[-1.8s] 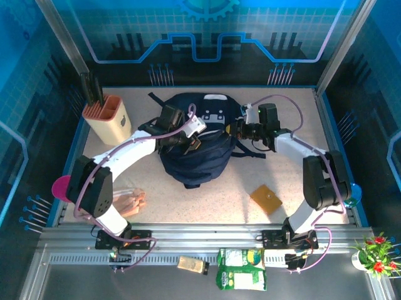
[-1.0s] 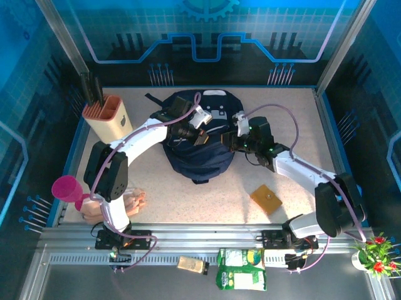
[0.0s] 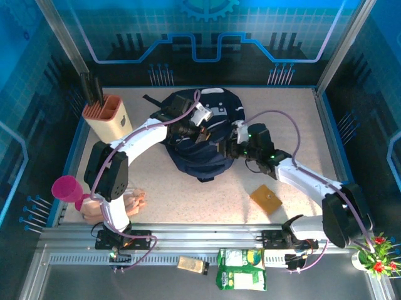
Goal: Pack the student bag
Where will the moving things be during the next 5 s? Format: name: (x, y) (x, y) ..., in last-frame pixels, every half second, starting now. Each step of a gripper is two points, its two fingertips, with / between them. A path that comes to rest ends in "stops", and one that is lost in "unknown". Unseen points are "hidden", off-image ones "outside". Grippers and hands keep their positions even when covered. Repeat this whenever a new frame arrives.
robot's left gripper: (208, 135)/(208, 135) (208, 136)/(209, 136) (209, 137)/(211, 139) (193, 143)/(205, 146) (201, 157)/(211, 156) (206, 154)/(214, 152) (208, 151)/(212, 151) (206, 154)/(206, 154) (193, 161)/(193, 161) (208, 160)/(208, 160) (210, 160)/(210, 160)
robot's right gripper: (219, 145)/(226, 143) (228, 134)/(235, 139) (221, 128)/(227, 136) (217, 133)/(219, 135) (215, 131)/(217, 133) (214, 130)/(216, 133) (214, 130)/(216, 132) (217, 133)/(218, 135) (222, 133)/(224, 136) (221, 135)/(225, 142) (223, 140)/(224, 142)

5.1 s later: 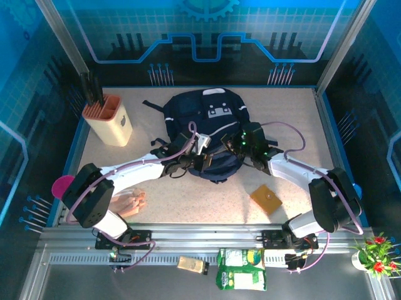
pink pencil case: (114, 204) (114, 204) (114, 204) (114, 204) (114, 204) (115, 204) (118, 202) (149, 186) (161, 179) (161, 179) (163, 173)
robot's left gripper: (209, 160)/(209, 160) (192, 159)/(192, 159) (178, 147)/(178, 148) (170, 133)/(175, 134) (149, 141)/(164, 137) (128, 186)/(146, 175) (132, 195)/(147, 184) (162, 183)/(177, 175) (161, 170)/(178, 162) (141, 193)/(154, 182) (149, 185)/(154, 181)
robot's right gripper: (223, 140)/(224, 141) (229, 134)/(230, 135) (229, 135)/(229, 136) (229, 135)/(230, 136) (224, 133)/(235, 143) (240, 130)/(259, 138) (239, 130)/(258, 138) (239, 129)/(258, 137) (232, 130)/(251, 136) (214, 133)/(234, 135) (214, 133)/(233, 135)

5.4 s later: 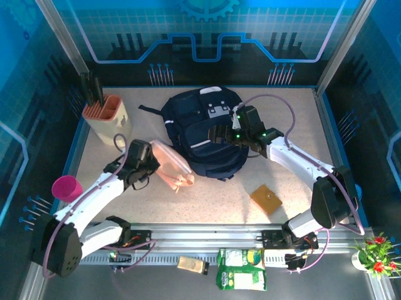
pink pencil case: (167, 164) (187, 137) (195, 124) (212, 115) (247, 117) (271, 126) (271, 131) (271, 131) (268, 139) (242, 136) (220, 123)
robot's left gripper: (154, 165)/(154, 165) (176, 132)/(176, 132) (183, 123)/(184, 123) (176, 128)/(187, 121) (199, 132)/(215, 139) (217, 141)/(226, 152) (218, 142)/(223, 149) (221, 139)/(222, 140) (219, 128)/(219, 128) (218, 113)/(218, 113) (218, 112)/(218, 113)
robot's right gripper: (212, 135)/(230, 137) (210, 133)/(222, 136) (201, 140)/(209, 143) (212, 135)/(213, 136) (254, 131)/(256, 131) (271, 145)/(272, 146) (270, 146)/(272, 147) (270, 146)/(271, 147) (269, 154)/(271, 155) (247, 153)/(248, 154) (223, 137)/(224, 138)

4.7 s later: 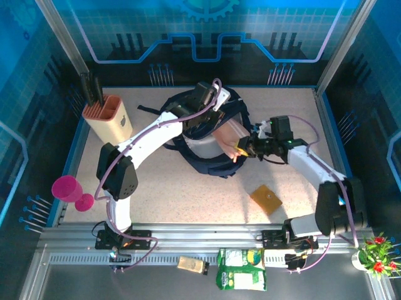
navy blue backpack: (207, 130) (207, 129) (207, 129) (207, 128) (208, 127) (209, 127) (209, 127) (209, 127) (209, 127) (204, 132) (197, 129)
pink pencil case: (229, 133) (213, 117) (209, 111) (209, 111) hidden hidden hidden hidden hidden hidden hidden
robot's left gripper: (219, 113)/(219, 113) (218, 112)/(218, 112) (218, 111)/(218, 111) (217, 112)/(217, 112) (211, 125)/(218, 128) (171, 133)/(184, 129) (175, 136)/(181, 131) (180, 133)/(185, 129) (182, 131)/(183, 130) (178, 131)/(179, 131) (181, 138)/(181, 138)
robot's right gripper: (235, 147)/(236, 148) (217, 131)/(218, 133) (212, 122)/(214, 124) (228, 128)/(235, 136) (254, 115)/(268, 121) (233, 127)/(249, 131) (229, 130)/(245, 135) (229, 133)/(243, 138) (227, 141)/(241, 147) (221, 143)/(233, 151) (220, 135)/(230, 141)

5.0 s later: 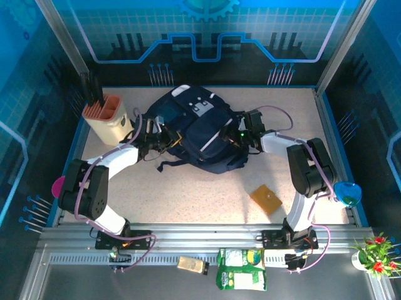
navy blue backpack: (197, 129) (201, 128) (206, 128) (212, 128) stops
robot's left gripper: (180, 138)/(181, 138) (188, 145)/(188, 144) (196, 143)/(196, 143) (202, 147)/(204, 144) (196, 147)/(199, 143) (199, 144)/(199, 144) (200, 137)/(200, 137) (199, 138)/(199, 137) (199, 138)/(199, 138) (198, 137)/(198, 137) (195, 137)/(195, 137)
robot's right gripper: (220, 135)/(230, 141) (228, 128)/(241, 133) (223, 146)/(236, 150) (212, 157)/(224, 159) (213, 155)/(225, 157) (212, 156)/(223, 157) (206, 150)/(214, 151) (208, 151)/(212, 151) (208, 150)/(210, 150) (225, 159)/(226, 159) (225, 157)/(230, 157)

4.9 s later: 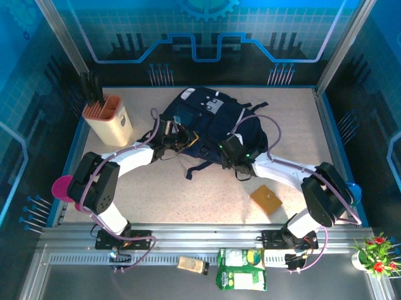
navy blue backpack: (213, 126) (212, 126) (211, 125) (205, 125) (198, 124) (198, 124) (198, 124) (208, 123) (213, 128) stops
robot's left gripper: (196, 137)/(196, 137) (195, 137)/(195, 137) (195, 135)/(195, 135) (183, 134)/(187, 129) (181, 140)/(184, 132) (188, 136)/(189, 134) (189, 139)/(189, 138) (194, 132)/(194, 132) (173, 133)/(179, 125) (169, 142)/(174, 133) (181, 146)/(183, 139)
robot's right gripper: (228, 158)/(231, 158) (224, 158)/(228, 158) (233, 156)/(233, 156) (231, 146)/(231, 146) (206, 146)/(206, 146) (204, 148)/(204, 148) (228, 150)/(228, 150) (235, 147)/(235, 147) (211, 158)/(211, 158) (195, 154)/(195, 154) (195, 154)/(195, 154)

